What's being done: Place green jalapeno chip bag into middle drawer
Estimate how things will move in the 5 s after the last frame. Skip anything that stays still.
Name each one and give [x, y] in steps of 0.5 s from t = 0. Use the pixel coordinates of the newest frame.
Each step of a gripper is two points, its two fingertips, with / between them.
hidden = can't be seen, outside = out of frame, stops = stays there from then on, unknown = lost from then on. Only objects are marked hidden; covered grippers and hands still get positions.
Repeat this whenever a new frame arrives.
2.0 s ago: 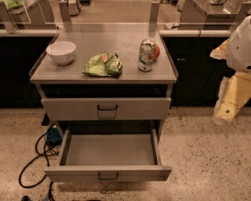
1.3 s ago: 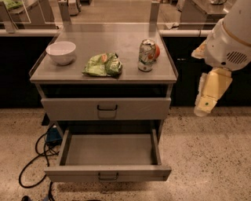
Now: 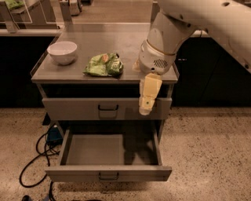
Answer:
robot gripper: [144, 113]/[133, 68] [139, 100]/[128, 56] [129, 82]/[117, 43] [127, 82]/[115, 44] [123, 83]/[108, 49] [113, 85]/[97, 55] [110, 82]/[96, 51] [105, 79]/[97, 59] [103, 76]/[97, 63] [102, 73]/[98, 65] [100, 71]/[99, 67]

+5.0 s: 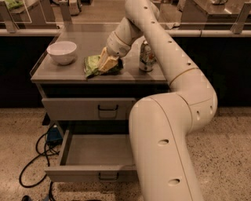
green jalapeno chip bag: [103, 66] [106, 64] [121, 55] [133, 46] [131, 42] [129, 53] [124, 72] [128, 82] [134, 86] [133, 90] [134, 111]
robot gripper: [100, 71]/[99, 67] [103, 67]/[101, 64] [115, 51]/[114, 48] [125, 36]/[124, 33] [123, 31]/[122, 28] [121, 42]/[119, 39] [116, 62]/[114, 59] [121, 72]/[119, 70] [127, 77]/[126, 75] [127, 81]/[125, 79] [128, 104]/[127, 101]

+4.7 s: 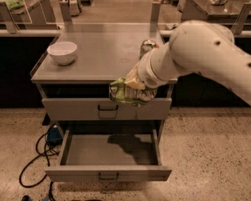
green jalapeno chip bag: [133, 92] [134, 121] [136, 140] [137, 150] [138, 153] [135, 153] [122, 152] [122, 151] [122, 153] [121, 155] [120, 157]
robot gripper: [126, 84]/[125, 81] [129, 114]/[128, 112] [131, 134]/[130, 131] [132, 145]/[131, 142] [133, 147]/[132, 144] [131, 147]/[130, 145] [119, 148]/[118, 145] [120, 146]/[118, 144] [118, 148]/[118, 142] [115, 151]/[119, 140] [112, 156]/[122, 137]

